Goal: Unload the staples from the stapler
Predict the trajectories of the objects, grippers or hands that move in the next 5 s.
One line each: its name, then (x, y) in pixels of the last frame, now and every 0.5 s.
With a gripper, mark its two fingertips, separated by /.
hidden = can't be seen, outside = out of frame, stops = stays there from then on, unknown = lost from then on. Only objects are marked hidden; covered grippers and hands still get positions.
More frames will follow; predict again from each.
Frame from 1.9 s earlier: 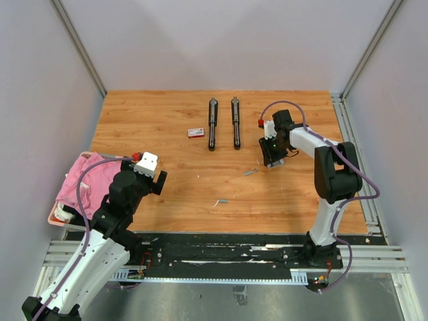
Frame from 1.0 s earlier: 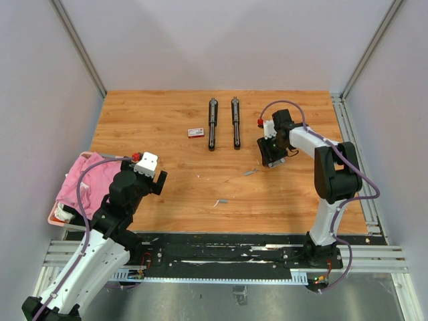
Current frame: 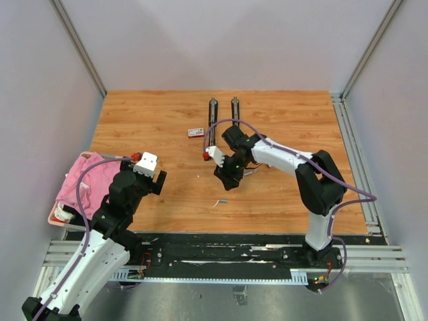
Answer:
grey staple strip: (223, 201) (223, 201) (223, 201) (223, 201) (223, 199) (230, 189) (240, 176) (266, 159) (278, 157) stops
robot's right gripper: (226, 189)/(228, 181) (223, 197)/(224, 190) (223, 201)/(223, 194) (223, 201)/(223, 195) (222, 197)/(222, 196) (224, 195)/(224, 195) (235, 175)/(235, 175) (264, 154)/(264, 154) (276, 153)/(276, 153) (275, 158)/(276, 157) (275, 160)/(276, 160)

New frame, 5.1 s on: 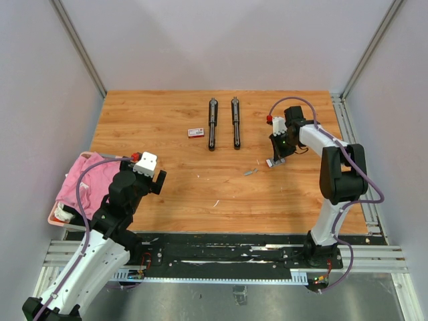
robot's right gripper: (275, 160)/(275, 160) (275, 162)/(275, 162) (275, 163)/(276, 162) (275, 161)/(277, 161) (273, 157)/(277, 155) (257, 159)/(264, 151) (249, 156)/(250, 148) (245, 170)/(246, 164) (246, 170)/(247, 165) stops

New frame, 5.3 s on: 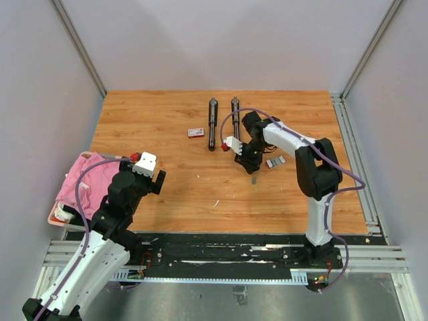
robot's right gripper: (249, 173)/(249, 168) (264, 182)/(263, 169) (261, 183)/(261, 167) (256, 183)/(255, 167) (250, 179)/(249, 163) (244, 174)/(246, 156) (253, 164)/(260, 153) (253, 172)/(258, 167) (255, 174)/(257, 172) (254, 176)/(256, 174) (254, 177)/(256, 175)

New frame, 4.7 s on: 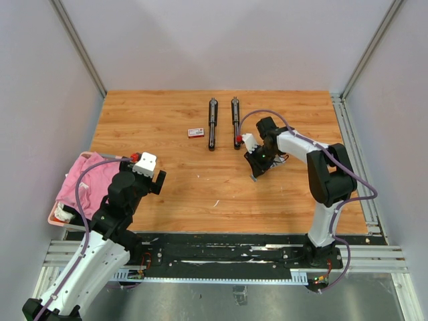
grey staple strip: (253, 178) (250, 180) (250, 180) (250, 180) (250, 180) (253, 175) (257, 170) (274, 159) (280, 158) stops
robot's right gripper: (254, 177)/(256, 174) (254, 177)/(256, 175) (251, 179)/(254, 176) (251, 180)/(253, 177) (251, 179)/(252, 178) (251, 178)/(251, 178) (256, 169)/(256, 168) (274, 158)/(274, 158) (279, 156)/(280, 156) (280, 159)/(281, 159) (280, 160)/(280, 160)

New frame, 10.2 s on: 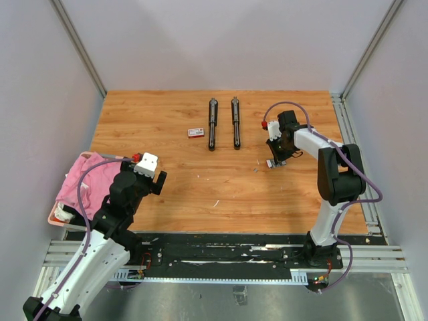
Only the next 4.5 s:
robot's right gripper: (276, 163)/(277, 162) (274, 160)/(278, 158) (269, 160)/(281, 154) (268, 164)/(280, 158) (266, 166)/(279, 160) (266, 167)/(278, 160) (265, 165)/(278, 157) (267, 164)/(277, 158) (267, 167)/(277, 162) (265, 168)/(275, 162)

